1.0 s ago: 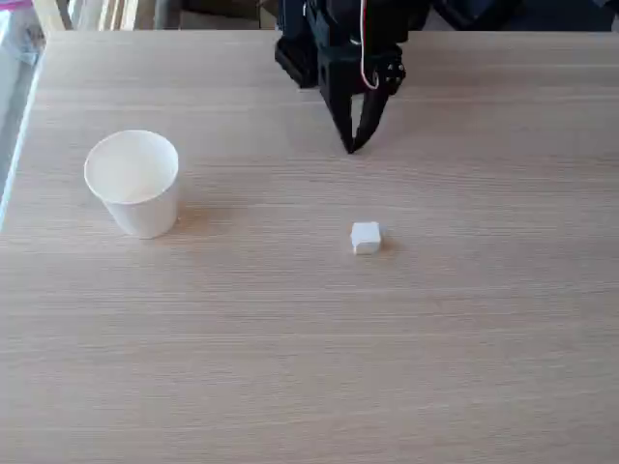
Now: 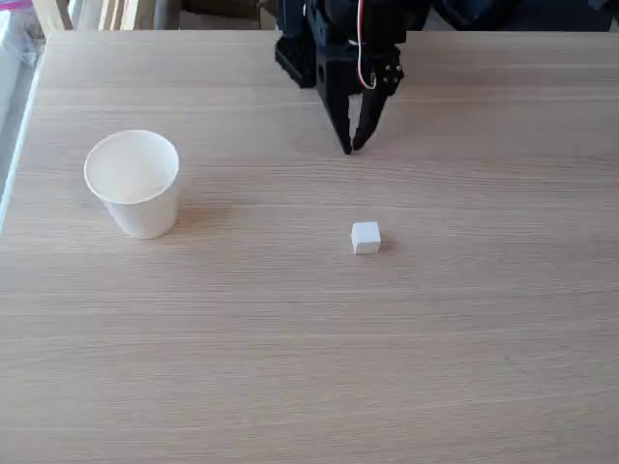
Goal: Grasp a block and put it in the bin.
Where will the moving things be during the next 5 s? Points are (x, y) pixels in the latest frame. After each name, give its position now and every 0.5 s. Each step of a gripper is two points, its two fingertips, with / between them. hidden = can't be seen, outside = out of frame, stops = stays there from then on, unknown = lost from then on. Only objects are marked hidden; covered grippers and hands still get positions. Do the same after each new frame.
small white cube: (366, 238) (366, 238) (366, 238) (366, 238) (366, 238) (366, 238) (366, 238) (366, 238) (364, 238) (356, 237) (310, 205)
gripper: (349, 151)/(351, 151) (349, 152)/(349, 152) (366, 138)/(371, 137) (342, 152)/(380, 147) (345, 186)/(384, 181) (338, 213)/(378, 209) (337, 225)/(376, 221) (347, 230)/(386, 225) (349, 241)/(387, 236) (349, 240)/(366, 238) (310, 207)/(329, 208)

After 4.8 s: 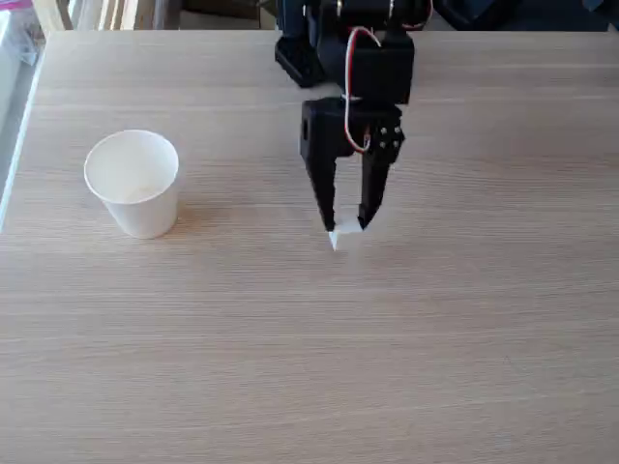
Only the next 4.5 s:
small white cube: (346, 234) (255, 160) (167, 156) (147, 157) (132, 158) hidden hidden hidden hidden hidden
gripper: (332, 232)/(350, 231) (248, 158)/(268, 163) (163, 148)/(181, 158) (119, 144)/(136, 155) (118, 149)/(146, 166) (133, 159)/(144, 165) (311, 178)/(311, 178) (355, 157)/(355, 157) (346, 151)/(346, 151) (346, 151)/(346, 151)

